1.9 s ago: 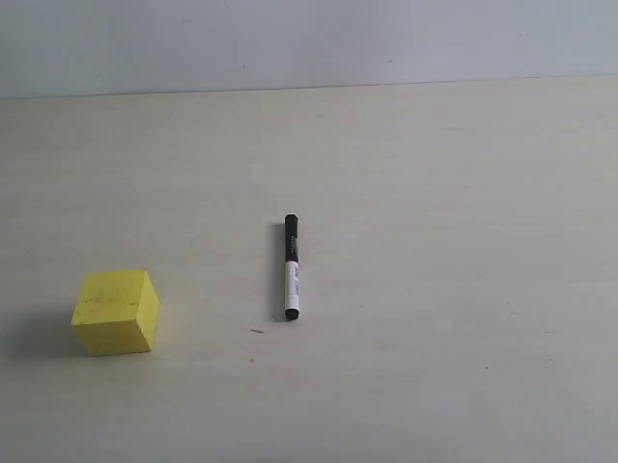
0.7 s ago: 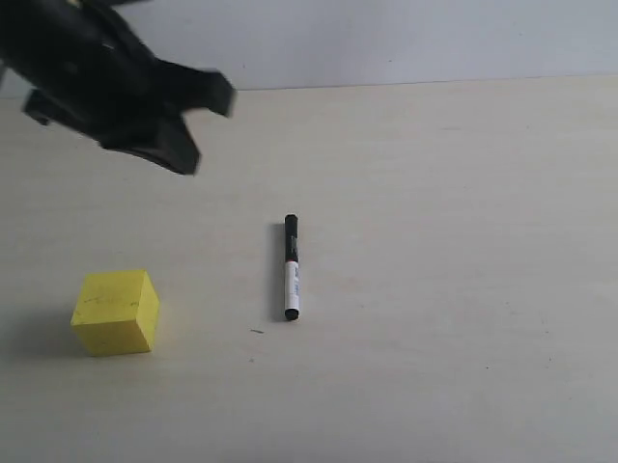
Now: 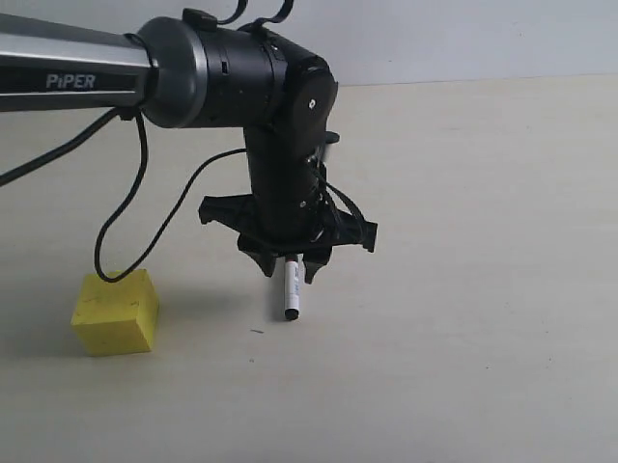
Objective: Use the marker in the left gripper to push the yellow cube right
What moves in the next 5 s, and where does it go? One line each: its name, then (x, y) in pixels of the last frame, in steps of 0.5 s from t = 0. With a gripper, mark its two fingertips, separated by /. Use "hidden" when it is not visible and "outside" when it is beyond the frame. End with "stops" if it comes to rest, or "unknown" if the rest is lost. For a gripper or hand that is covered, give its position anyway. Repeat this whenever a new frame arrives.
black and white marker: (292, 267) (292, 267) (292, 267) (295, 268) (289, 173) hidden (5, 329) (10, 322) (31, 316) (36, 304) (47, 321)
yellow cube: (116, 313) (116, 313) (116, 313) (116, 313) (116, 313) (116, 313) (116, 313) (121, 311) (163, 301) (175, 301) (191, 308)
robot's left gripper: (272, 273)/(313, 281) (274, 279)/(314, 286) (279, 281)/(318, 288) (287, 283)/(310, 286) (293, 206)/(311, 211) outside outside outside (20, 315)/(16, 334) (23, 295)/(19, 314) (56, 314)/(50, 334)

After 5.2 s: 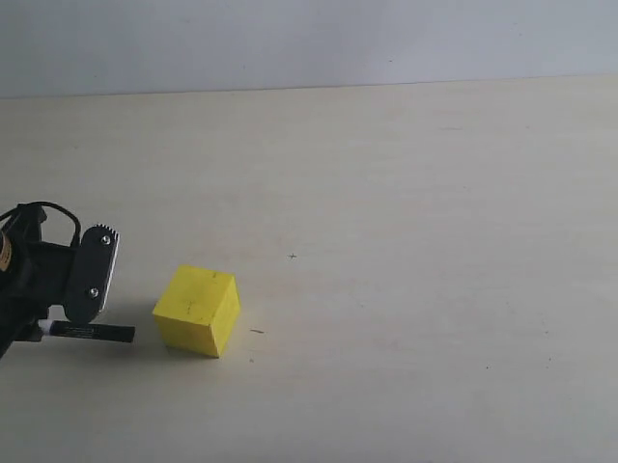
black and white marker: (51, 328) (97, 312) (142, 303) (167, 322) (186, 318) (221, 297) (249, 303) (276, 314) (290, 323) (305, 321) (321, 316)
yellow cube: (197, 312) (234, 314) (275, 311) (288, 315) (308, 315) (337, 315) (363, 313) (389, 312) (416, 311) (434, 313) (450, 315)
robot's left gripper: (38, 323)/(31, 343) (91, 306)/(86, 326) (143, 296)/(139, 316) (163, 313)/(156, 333) (175, 316)/(169, 337) (191, 306)/(187, 326) (235, 312)/(232, 332) (265, 311)/(263, 330) (295, 318)/(294, 338) (288, 311)/(288, 331) (284, 320)/(284, 339)

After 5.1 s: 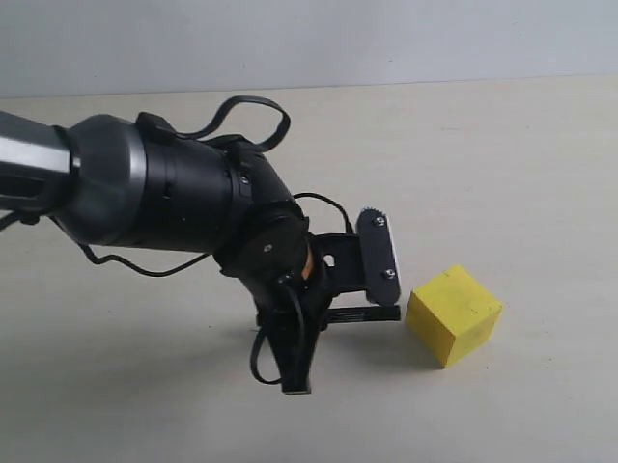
black and white marker: (324, 315) (367, 299) (362, 308) (363, 311) (376, 305) (347, 278) (282, 246) (279, 264) stops
yellow cube: (453, 315) (479, 312) (483, 310) (491, 308) (502, 307) (508, 307) stops
robot's left gripper: (308, 317)/(308, 337) (330, 314)/(331, 333) (334, 311)/(336, 330) (375, 328)/(377, 350) (390, 302)/(393, 323) (332, 269)/(345, 281) (281, 258)/(299, 259) (274, 281)/(291, 280) (261, 282)/(304, 280) (290, 221)/(295, 223) (229, 173)/(229, 173)

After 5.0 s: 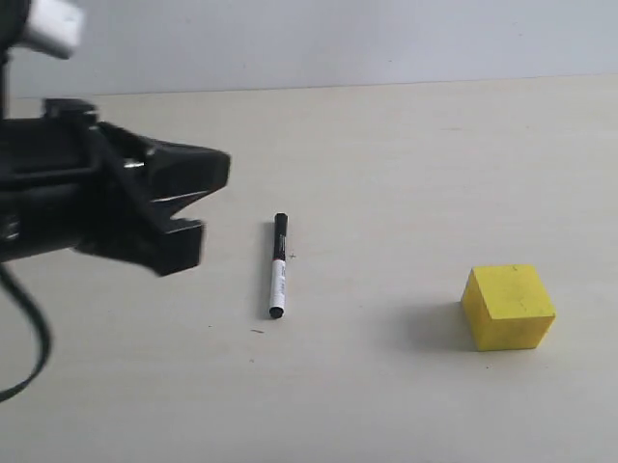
robot's left gripper: (229, 173)/(229, 173) (88, 128)/(89, 128) (12, 104)/(13, 104) outside outside outside stops

